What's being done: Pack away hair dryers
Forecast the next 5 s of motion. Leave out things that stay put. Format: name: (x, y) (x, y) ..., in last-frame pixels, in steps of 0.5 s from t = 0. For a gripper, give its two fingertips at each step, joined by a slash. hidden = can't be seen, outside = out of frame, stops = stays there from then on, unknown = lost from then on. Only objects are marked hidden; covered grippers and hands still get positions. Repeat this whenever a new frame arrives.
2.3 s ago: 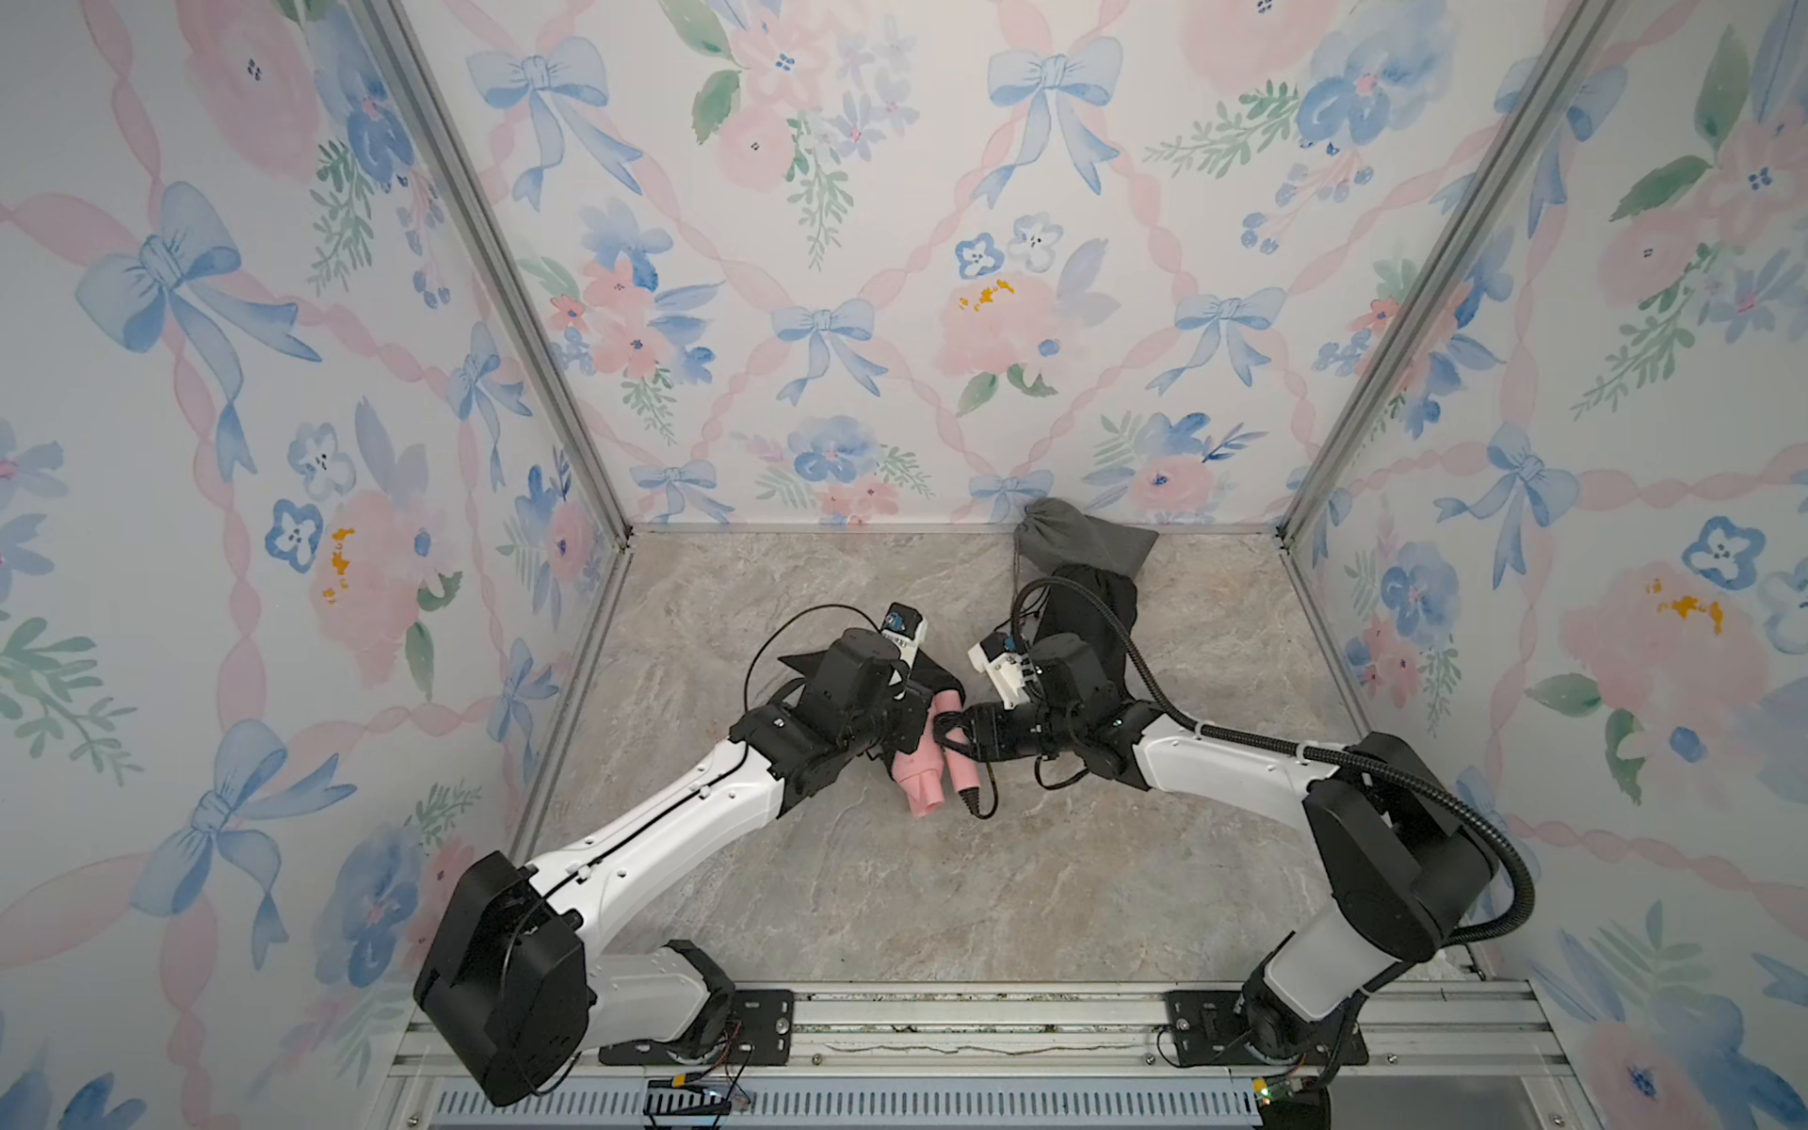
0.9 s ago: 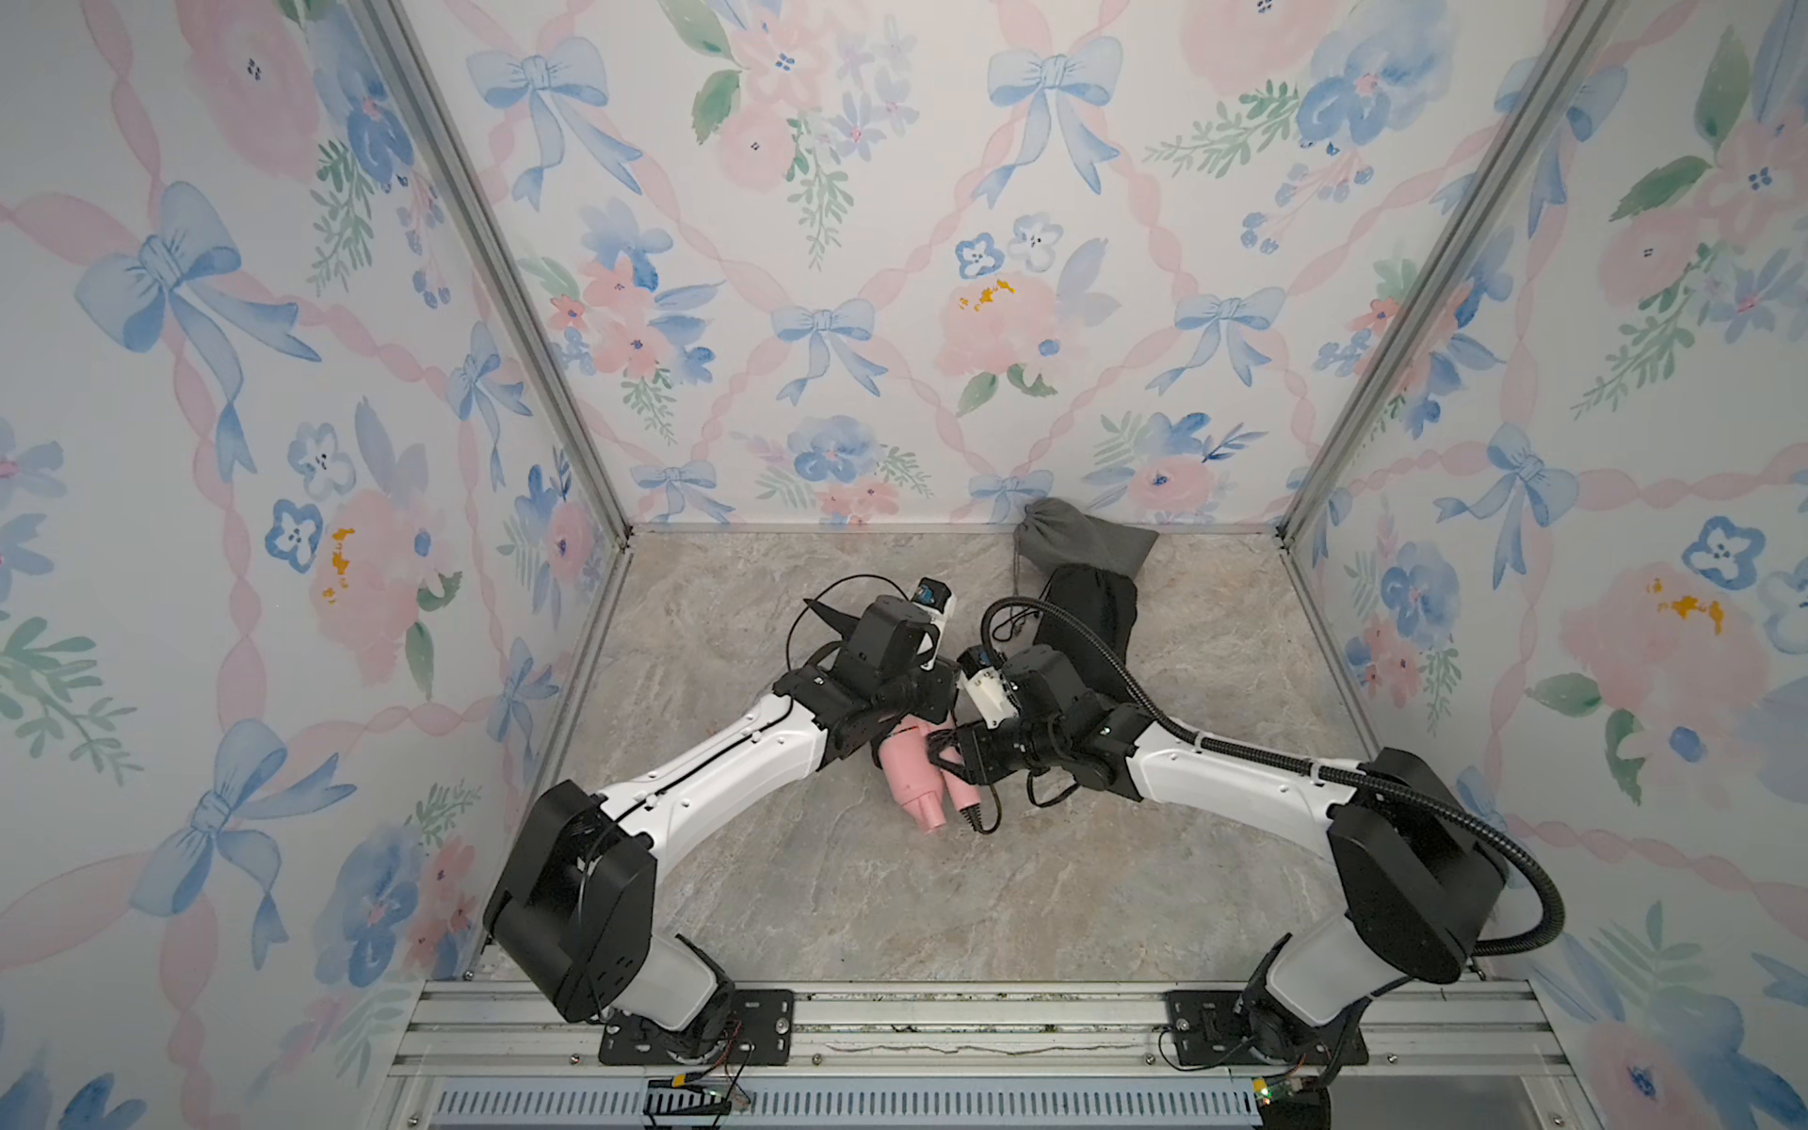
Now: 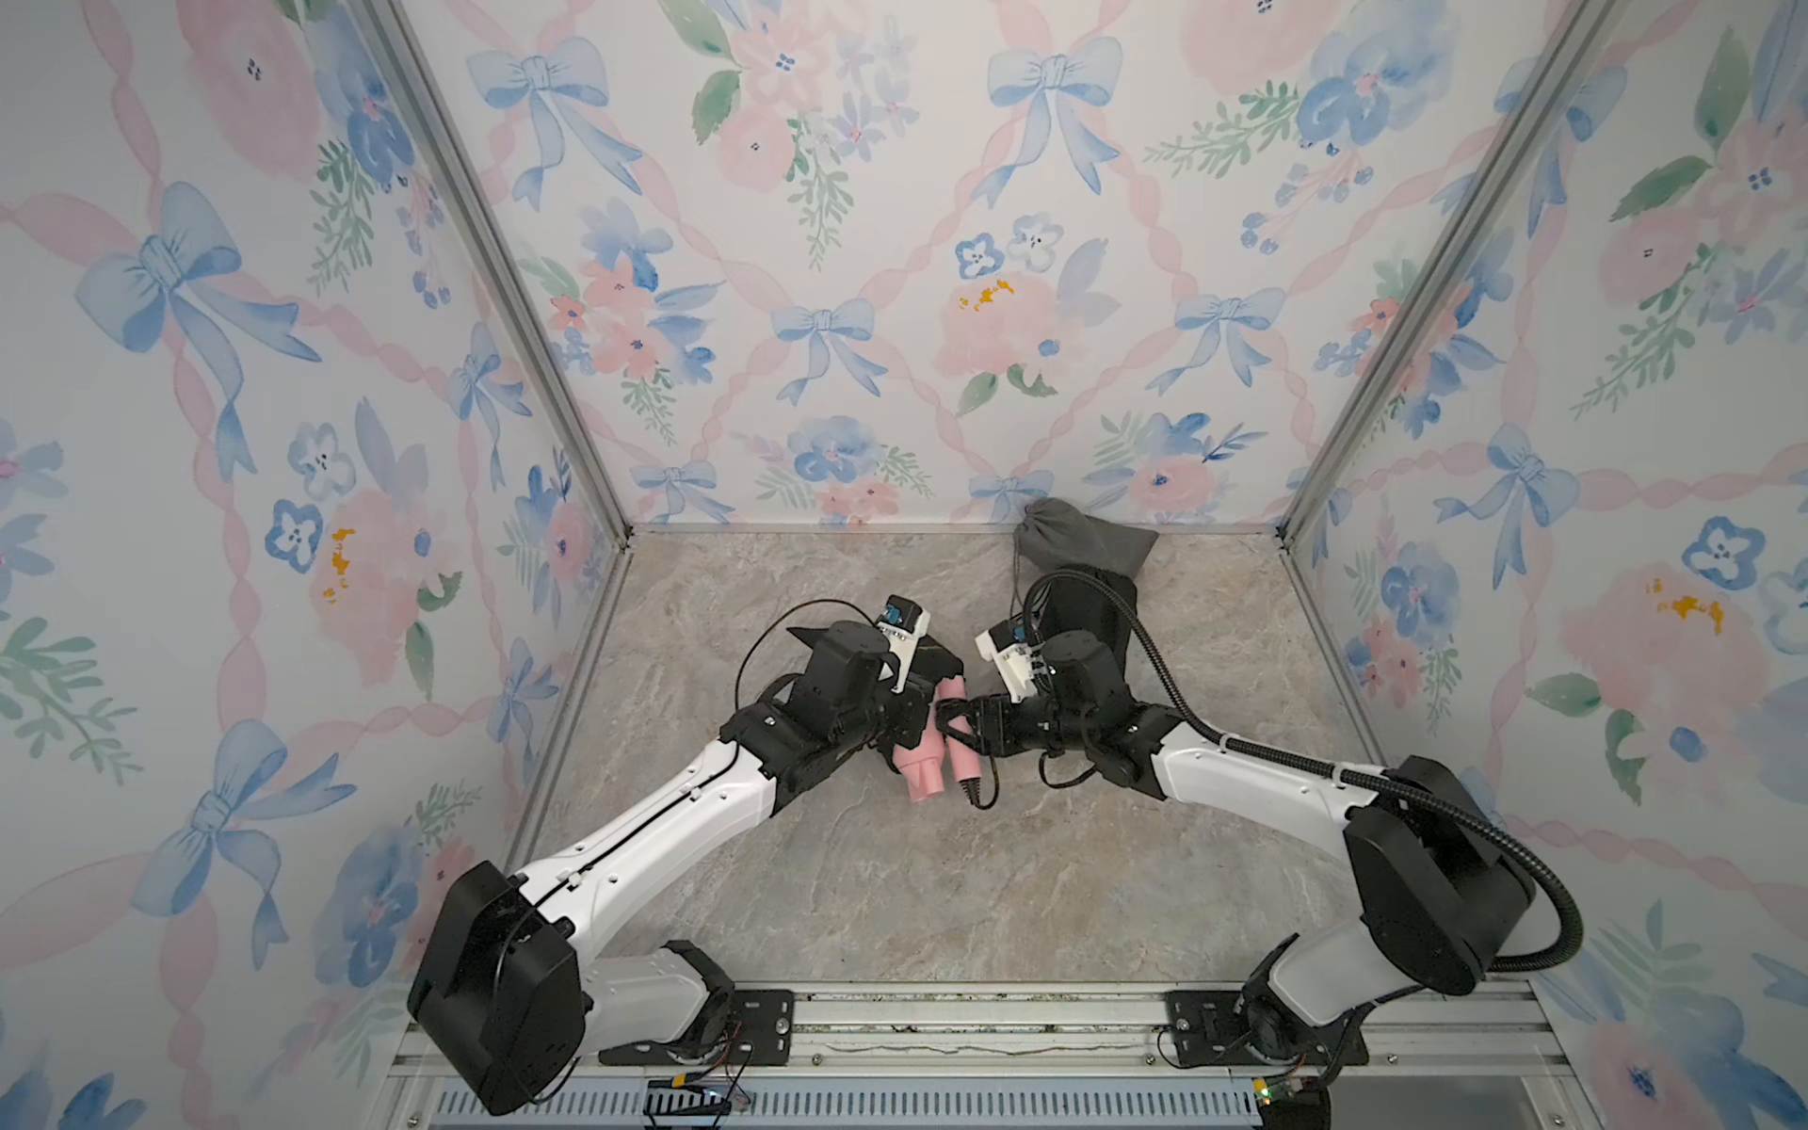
pink hair dryer: (935, 737) (960, 740) (967, 744) (974, 748) (980, 751) (989, 751) (988, 744) (983, 732) (986, 718) (989, 712) (977, 728)
black drawstring bag with gold print: (876, 678) (910, 692) (913, 691) (917, 690) (921, 689) (915, 695) (915, 691) (912, 681) (910, 664) (910, 648) (890, 664)
robot's left gripper: (928, 686)/(930, 686) (904, 675)/(906, 676) (909, 682)/(910, 682) (937, 675)/(939, 675) (944, 676)/(946, 676) (963, 678)/(964, 679) (967, 669)/(968, 669) (977, 664)/(979, 665) (977, 661)/(979, 661) (960, 694)/(962, 695) (949, 699)/(951, 699)
robot's right gripper: (941, 721)/(958, 718) (974, 736)/(992, 734) (981, 758)/(1004, 750) (985, 775)/(1008, 760) (995, 752)/(1018, 734) (993, 753)/(1015, 732) (990, 741)/(1013, 722) (985, 724)/(1008, 710) (987, 704)/(1009, 696) (998, 698)/(1017, 697) (981, 714)/(1000, 716)

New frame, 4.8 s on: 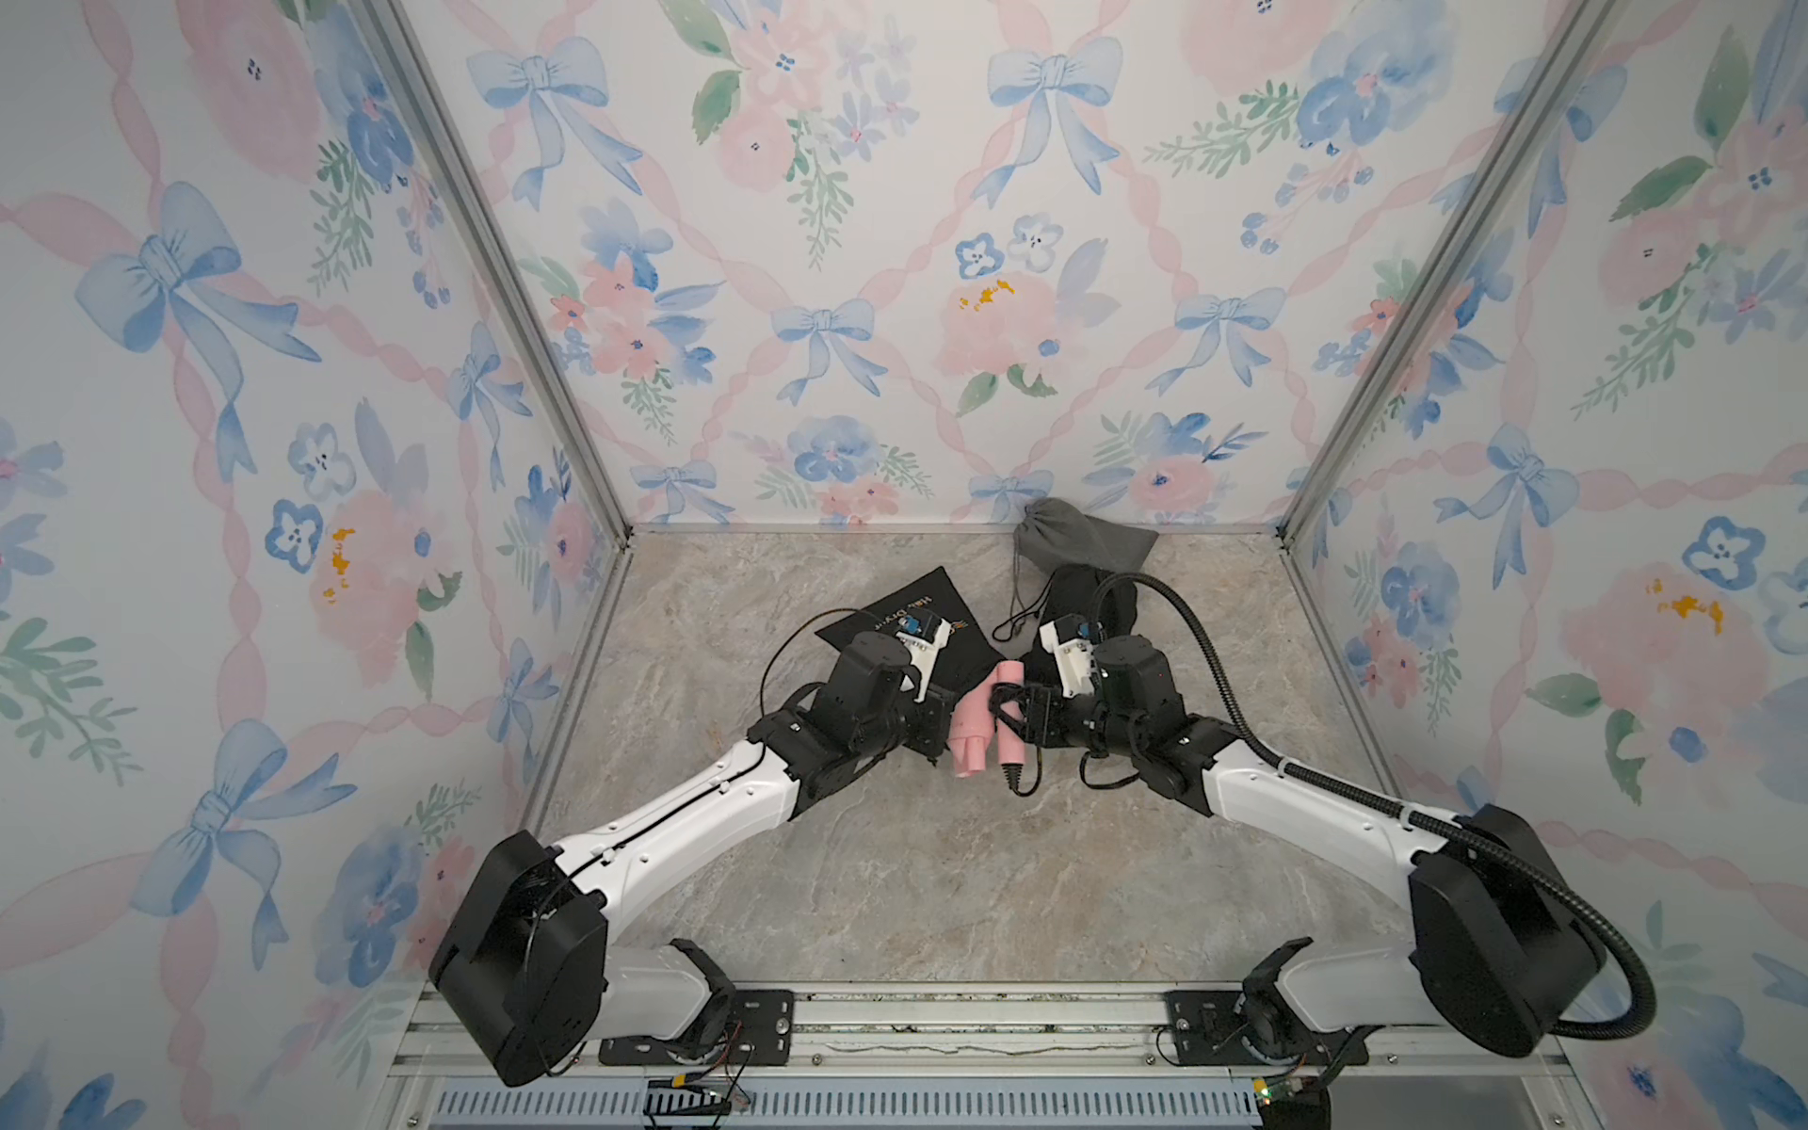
pink hair dryer: (989, 718) (960, 743) (953, 738) (954, 741) (956, 745) (958, 749) (953, 750) (949, 751) (949, 751) (928, 765) (953, 752)
black drawstring bag with gold print: (910, 650) (862, 686) (857, 686) (859, 685) (863, 683) (867, 681) (872, 675) (876, 670) (879, 667) (881, 672) (895, 680)
robot's right gripper: (994, 703)/(1013, 704) (961, 728)/(980, 731) (944, 717)/(971, 724) (955, 734)/(989, 742) (972, 747)/(1006, 756) (974, 748)/(996, 766) (970, 751)/(985, 770) (957, 763)/(969, 776) (958, 763)/(967, 772) (940, 771)/(961, 767) (971, 765)/(992, 758)

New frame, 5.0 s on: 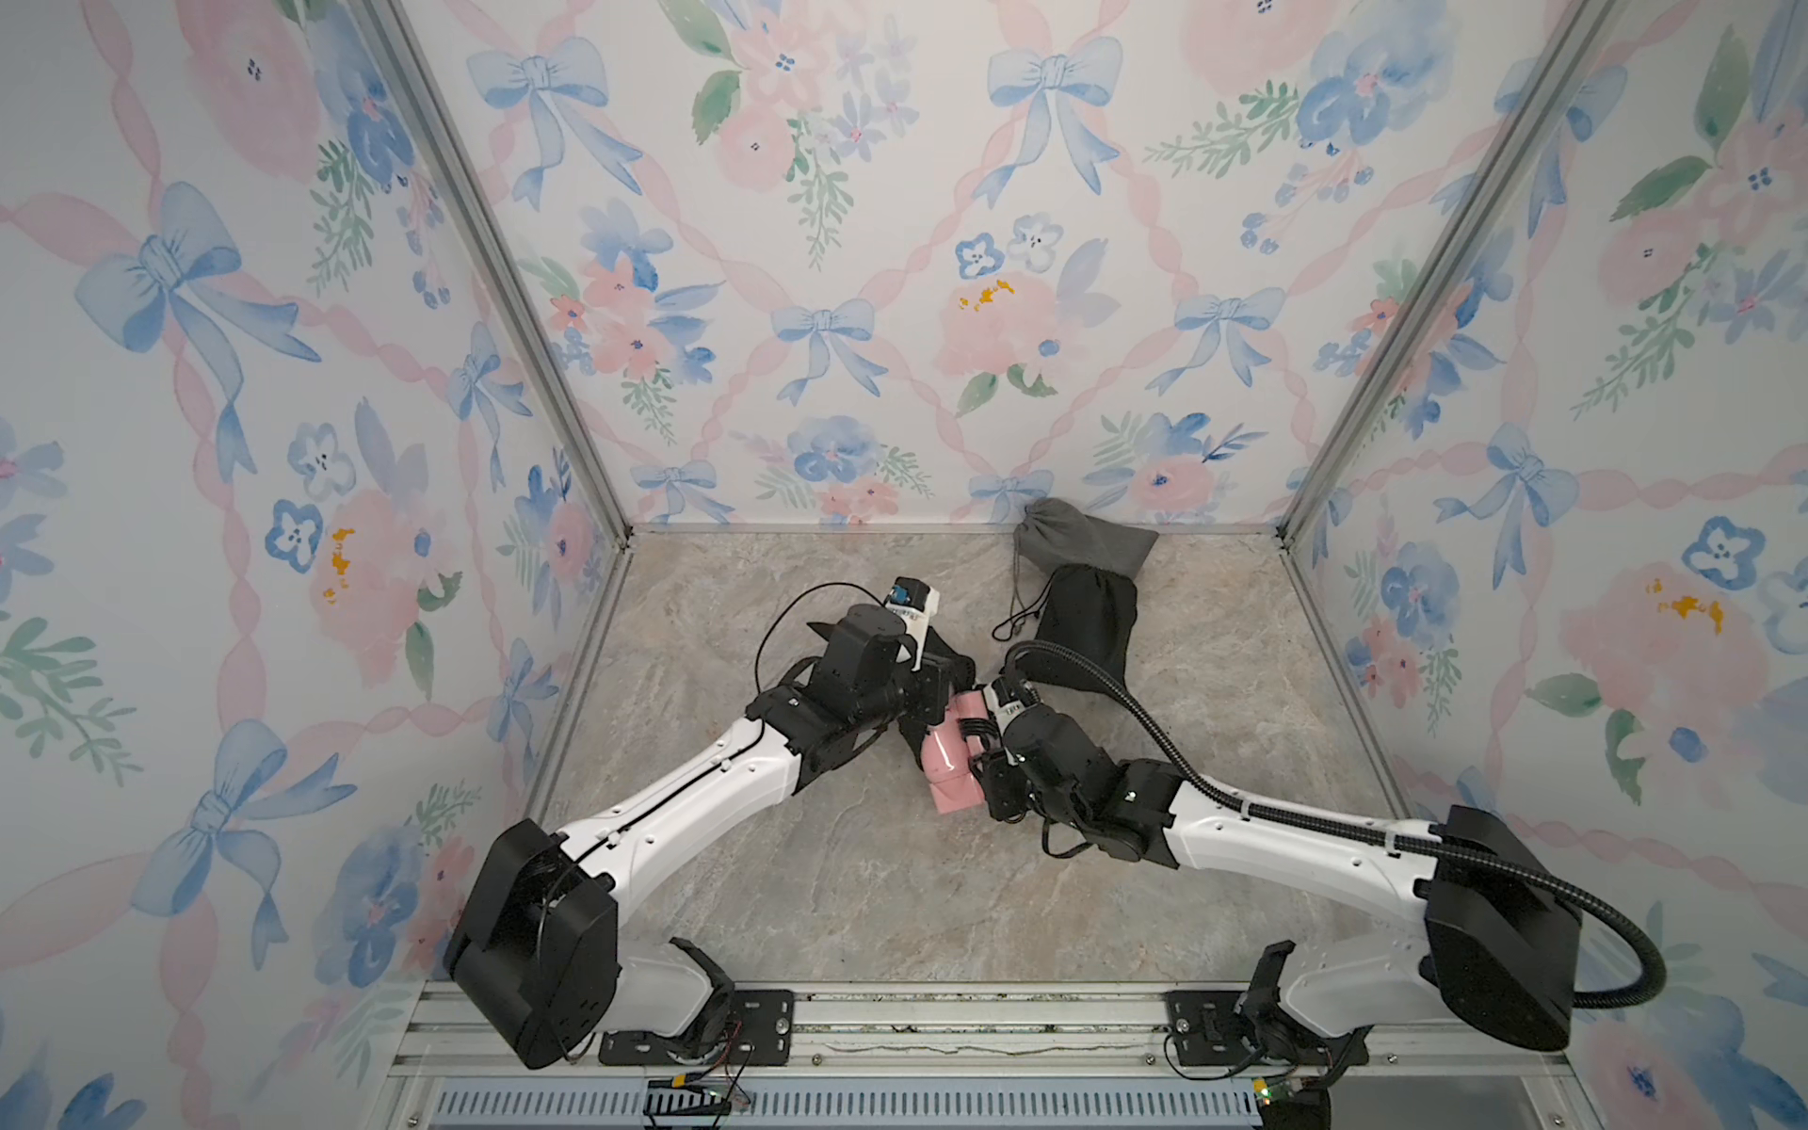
pink hair dryer: (955, 751) (961, 753) (963, 759) (959, 763) (954, 760) (958, 741) (978, 727) (987, 731) (977, 751) (975, 764) (971, 768)
black drawstring bag with gold print: (896, 681) (902, 694) (905, 692) (906, 688) (904, 673) (907, 663) (919, 653) (931, 660) (922, 689) stops
robot's left gripper: (952, 669)/(953, 669) (954, 669)/(956, 670) (970, 666)/(972, 667) (979, 670)/(980, 671) (975, 675)/(977, 676) (962, 682)/(964, 683) (938, 703)/(940, 703) (934, 704)/(936, 705) (948, 669)/(950, 669) (954, 670)/(956, 670) (964, 667)/(965, 667)
robot's right gripper: (972, 763)/(993, 756) (980, 765)/(1002, 757) (977, 764)/(998, 756) (976, 770)/(998, 761) (965, 761)/(987, 753) (971, 735)/(991, 731) (993, 727)/(1011, 729) (1008, 732)/(1025, 734) (996, 769)/(1016, 766) stops

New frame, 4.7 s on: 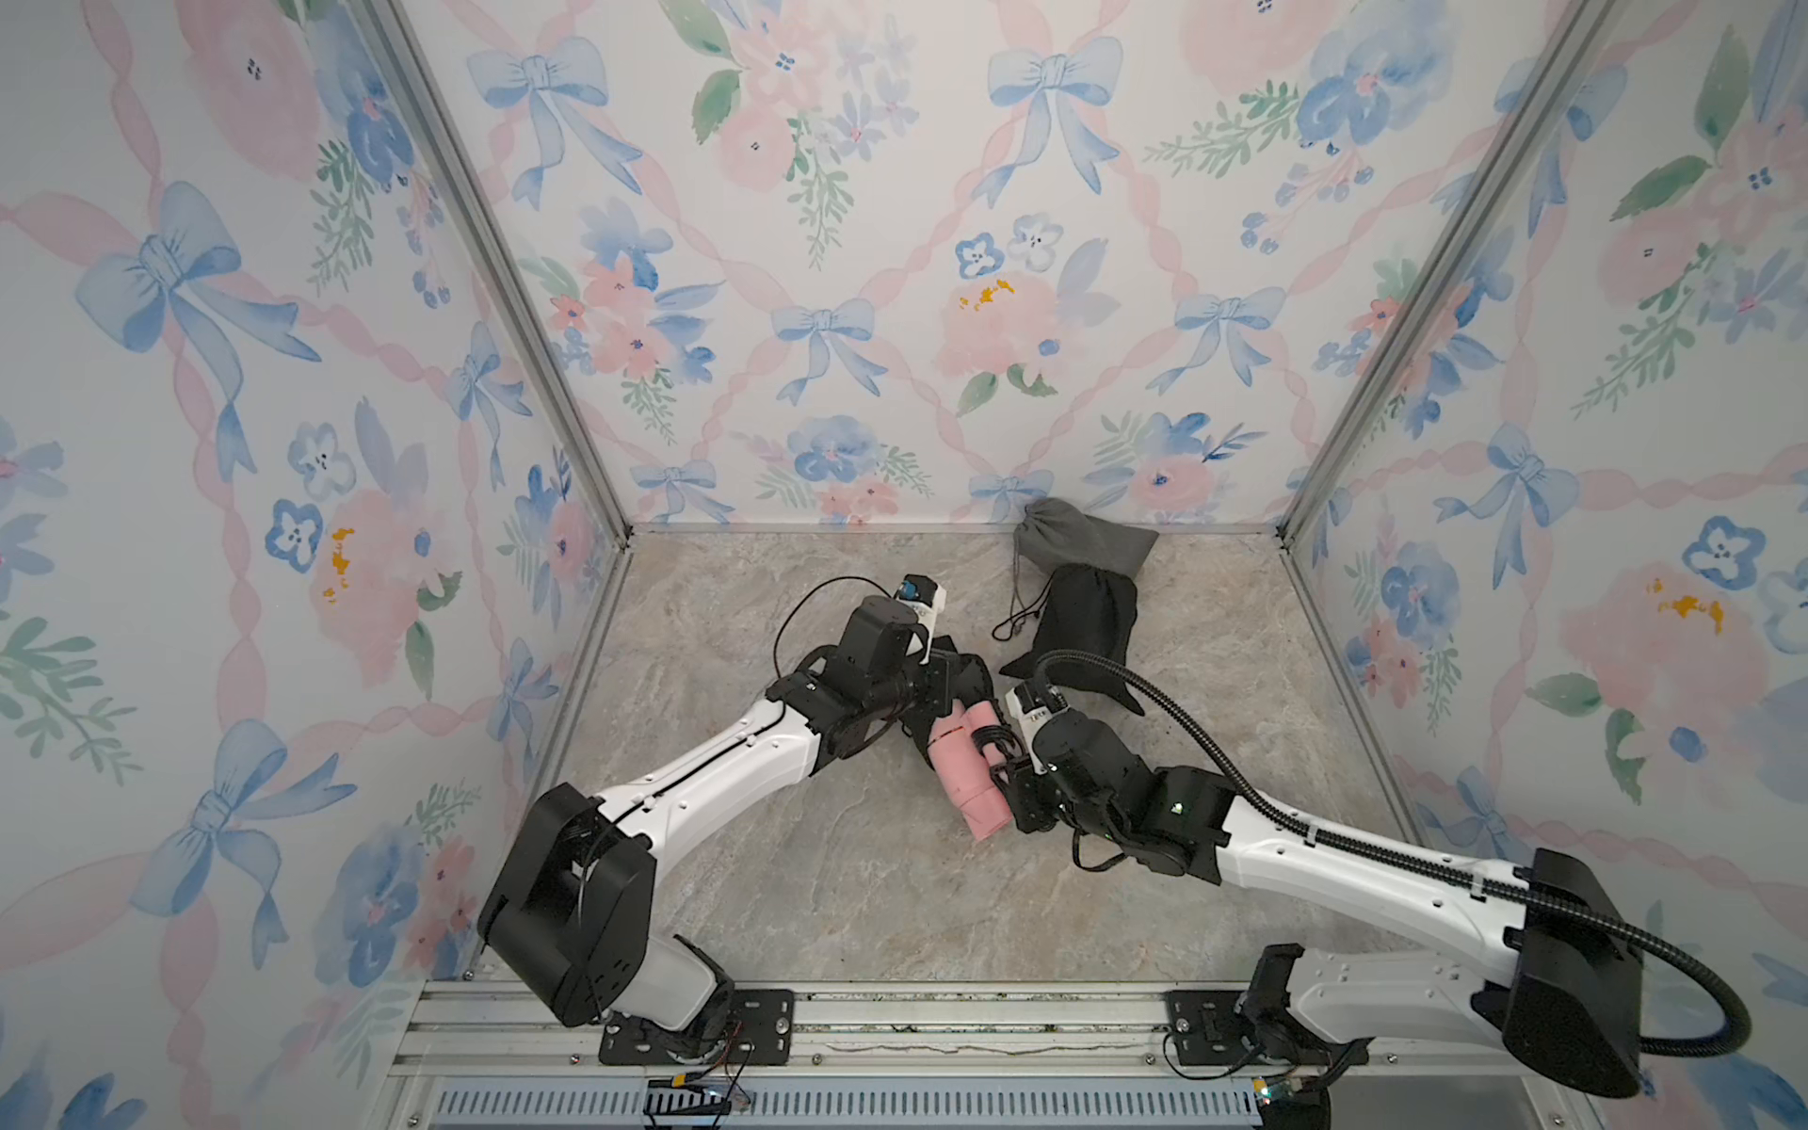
pink hair dryer: (975, 768) (969, 768) (965, 766) (972, 751) (989, 731) (996, 722) (997, 715) hidden (893, 706) (885, 703) (873, 698)
black drawstring bag with gold print: (918, 695) (916, 693) (918, 687) (931, 683) (952, 677) (967, 662) (977, 662) (958, 671) (909, 682) (883, 686) (873, 686)
robot's left gripper: (958, 668)/(959, 668) (967, 670)/(969, 670) (977, 676)/(978, 676) (979, 673)/(981, 673) (963, 700)/(965, 700) (962, 731)/(964, 731) (978, 744)/(980, 745) (953, 721)/(955, 722) (890, 694)/(892, 694) (859, 689)/(861, 688) (843, 697)/(845, 696)
robot's right gripper: (993, 772)/(1014, 764) (987, 770)/(1009, 760) (982, 770)/(1003, 760) (983, 742)/(1005, 735) (1006, 718)/(1026, 718) (1016, 706)/(1034, 711) (1024, 694)/(1041, 702) (951, 675)/(967, 684) (893, 668)/(920, 682) (909, 732)/(947, 731) (934, 774)/(972, 753)

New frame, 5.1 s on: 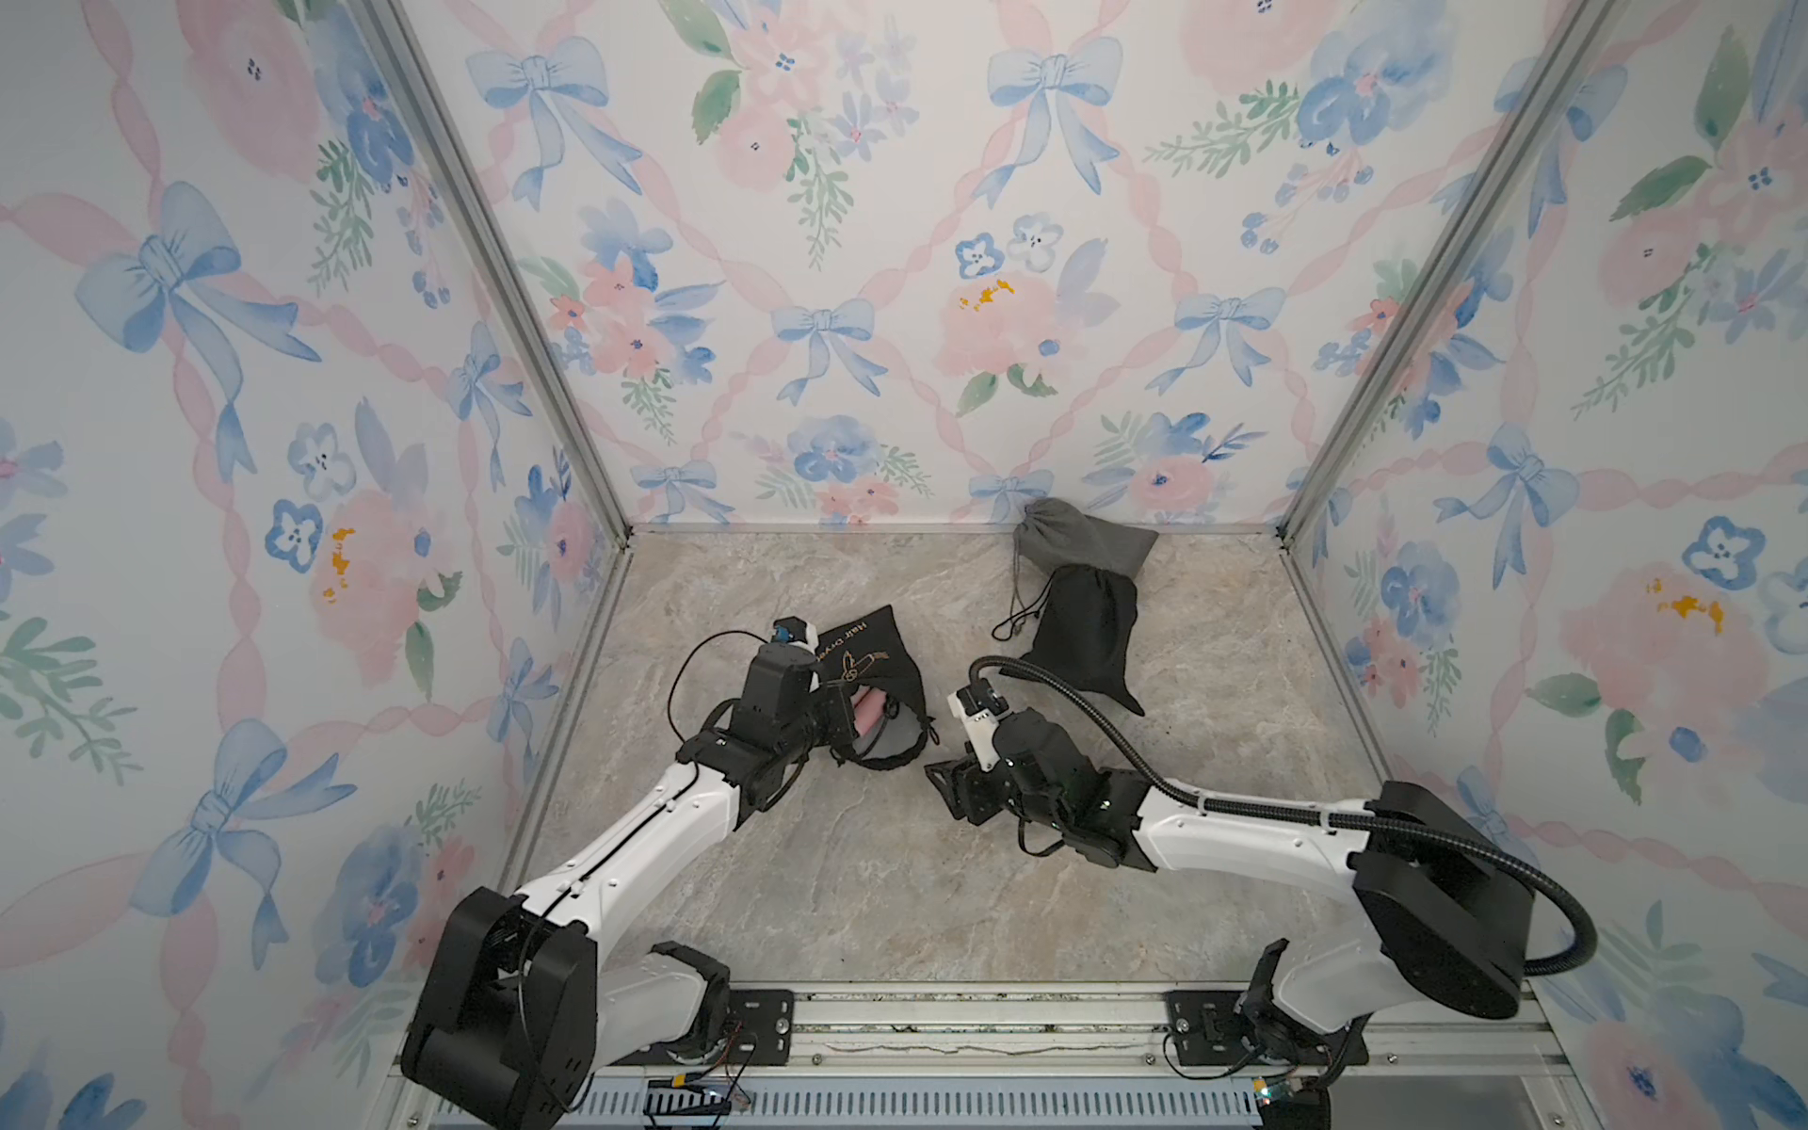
pink hair dryer: (873, 698) (870, 701) (884, 668) (898, 635) (906, 662) hidden hidden hidden hidden hidden hidden
black drawstring bag with gold print: (873, 686) (870, 686) (889, 654) (908, 621) (910, 655) (909, 700) stops
robot's left gripper: (843, 698)/(845, 698) (839, 695)/(841, 695) (832, 592)/(834, 591) (860, 554)/(862, 554) (873, 598)/(875, 598) (852, 690)/(877, 687) (803, 735)/(840, 715) (789, 765)/(815, 744) (793, 760)/(813, 736) (810, 758)/(826, 733) (812, 781)/(831, 751)
robot's right gripper: (927, 771)/(965, 748) (917, 698)/(919, 697) (919, 624)/(920, 624) (942, 583)/(943, 582) (945, 636)/(946, 635) (924, 740)/(942, 725) (947, 726)/(982, 704) (999, 764)/(1039, 752) (999, 776)/(1037, 753) (981, 787)/(1012, 757) (976, 787)/(1006, 757)

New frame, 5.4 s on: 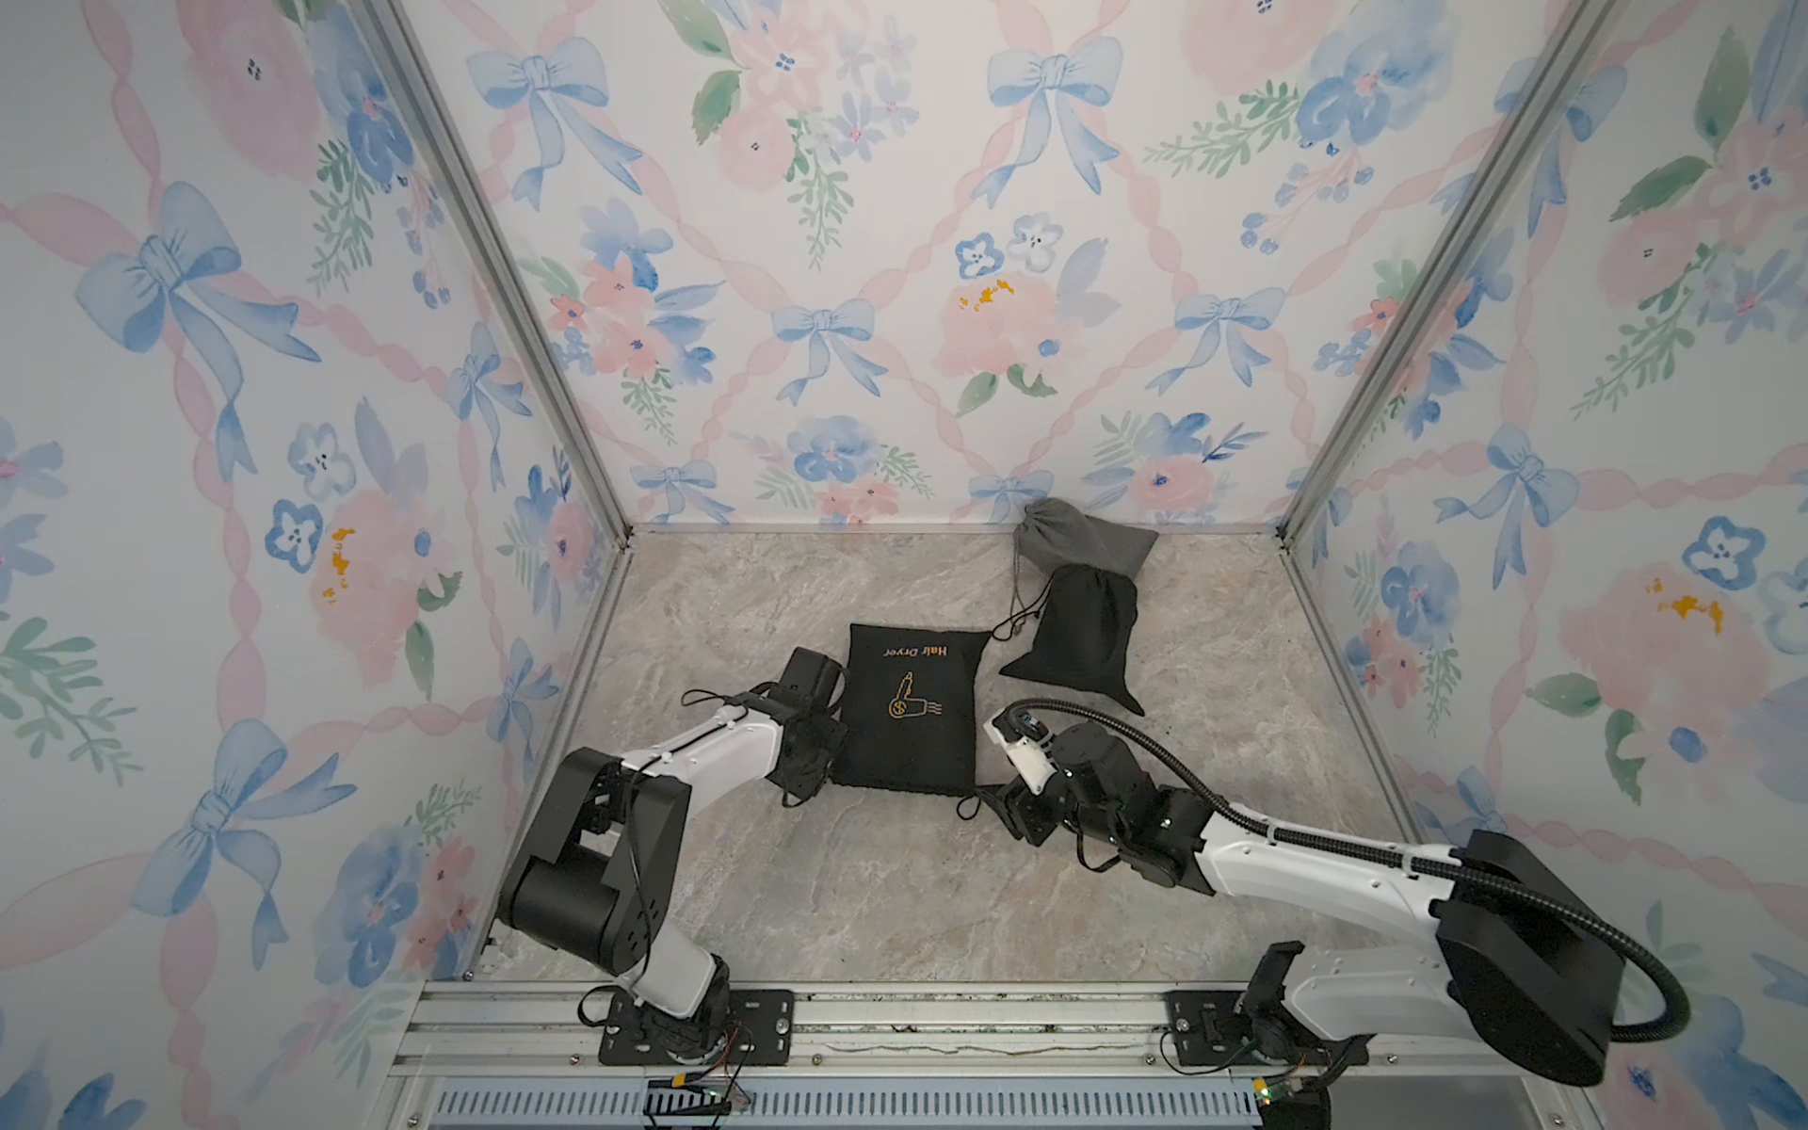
black drawstring bag with gold print: (910, 709) (910, 708) (910, 706) (910, 704) (910, 701) (912, 695) (915, 688) (922, 671) (931, 652) (934, 635) (932, 627)
robot's left gripper: (817, 777)/(831, 753) (822, 771)/(823, 769) (816, 733)/(817, 731) (808, 726)/(809, 724) (811, 709)/(812, 707) (812, 708)/(813, 707) (811, 692)/(811, 690) (776, 631)/(777, 629) (736, 578)/(738, 577) (750, 548)/(751, 547) (760, 555)/(761, 555)
robot's right gripper: (978, 790)/(1009, 760) (986, 797)/(1016, 767) (981, 820)/(1009, 789) (952, 807)/(980, 778) (949, 808)/(974, 785) (955, 798)/(968, 787) (990, 782)/(991, 781) (1076, 688)/(1078, 688) (1121, 601)/(1123, 601) (1096, 564)/(1097, 564) (1066, 532)/(1067, 532)

